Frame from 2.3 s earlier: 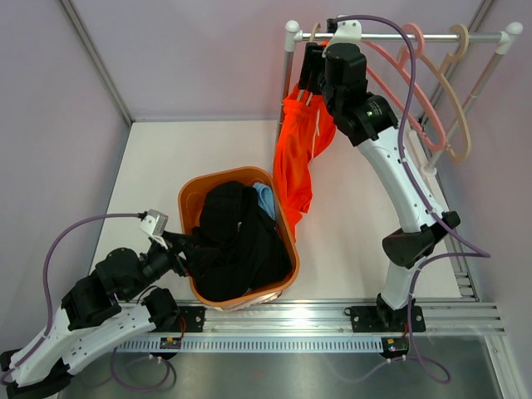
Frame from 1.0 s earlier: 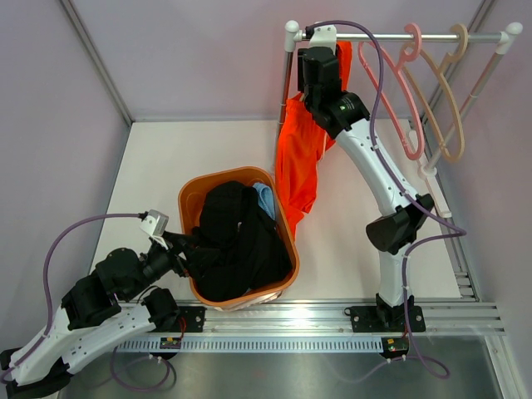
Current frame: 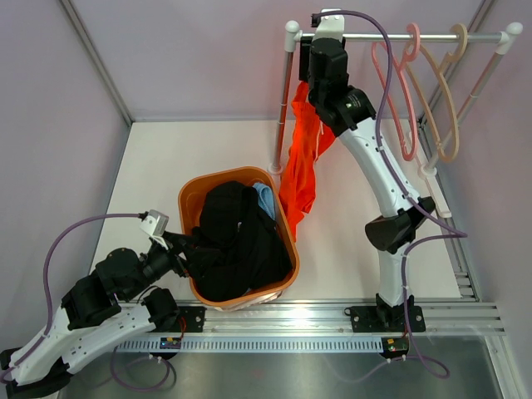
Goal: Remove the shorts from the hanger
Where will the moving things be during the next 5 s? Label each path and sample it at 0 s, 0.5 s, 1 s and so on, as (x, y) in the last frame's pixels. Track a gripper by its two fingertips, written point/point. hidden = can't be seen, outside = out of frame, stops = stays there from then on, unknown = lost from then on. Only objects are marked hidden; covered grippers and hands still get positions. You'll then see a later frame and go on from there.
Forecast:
orange shorts: (308, 143) (306, 143) (307, 144) (312, 147) (324, 153) (347, 221) (357, 261) (362, 266) (365, 267) (364, 259) (364, 257)
beige plastic hanger: (320, 70) (318, 72) (318, 73) (323, 73) (340, 89) (358, 172) (363, 220) (369, 226) (374, 227) (373, 223) (372, 221)
robot's left gripper: (198, 238)/(220, 250) (198, 238)/(220, 250) (198, 238)/(220, 250) (198, 238)/(220, 250) (199, 238)/(222, 250) (206, 237)/(230, 250) (271, 211)/(300, 228) (311, 193)/(343, 207) (324, 195)/(348, 206) (327, 183)/(327, 183) (321, 178)/(321, 178)
robot's right gripper: (310, 60)/(328, 60) (308, 65)/(323, 64) (309, 66)/(319, 66) (316, 66)/(317, 66) (340, 67)/(341, 67) (363, 153)/(364, 153) (350, 209)/(350, 209) (357, 209)/(357, 209) (362, 208)/(362, 208) (365, 207)/(365, 206) (368, 208)/(369, 208)

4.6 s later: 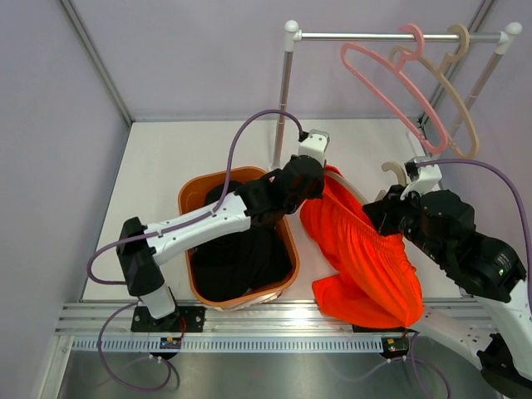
orange shorts: (363, 256) (364, 258) (365, 258) (367, 259) (364, 263) (359, 273) (356, 293) (347, 301) (291, 257) (209, 173) (208, 182)
beige plastic hanger: (372, 221) (372, 221) (372, 219) (372, 218) (371, 213) (367, 207) (361, 200) (360, 194) (360, 194) (360, 196) (363, 198)
robot's left gripper: (319, 174)/(319, 174) (322, 181)/(323, 181) (324, 188)/(325, 188) (321, 189)/(321, 190) (320, 198)/(321, 198) (357, 310)/(357, 310) (348, 338)/(348, 339) (340, 347)/(340, 348) (304, 166)/(304, 166) (124, 71)/(124, 71) (217, 93)/(218, 93)
robot's right gripper: (366, 206)/(367, 206) (369, 209)/(370, 208) (369, 208)/(369, 208) (368, 205)/(369, 205) (372, 200)/(372, 200) (364, 192)/(364, 192) (357, 178)/(357, 177) (359, 163)/(360, 163) (358, 165)/(359, 165) (358, 165)/(359, 165) (361, 168)/(362, 168)

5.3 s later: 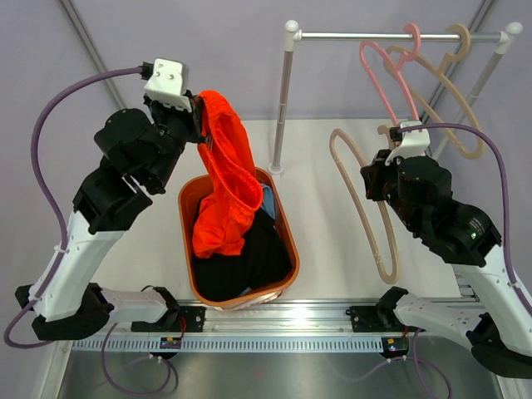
orange shorts: (227, 180) (228, 214) (227, 221) stops
beige plastic hanger: (366, 199) (368, 201) (368, 184) (352, 142) (348, 98) (340, 83) (337, 88) (343, 91) stops
robot's left gripper: (203, 98)/(203, 98) (219, 197)/(220, 197) (205, 223)/(233, 227) (190, 227)/(219, 233) (188, 228)/(216, 237) stops
robot's right gripper: (366, 169)/(367, 169) (366, 171)/(367, 171) (364, 156)/(364, 156) (346, 117)/(347, 117) (351, 69)/(352, 69) (338, 59)/(339, 59) (337, 66)/(338, 66) (332, 68)/(346, 69) (350, 78)/(373, 82) (330, 172)/(353, 168) (304, 213)/(323, 211)

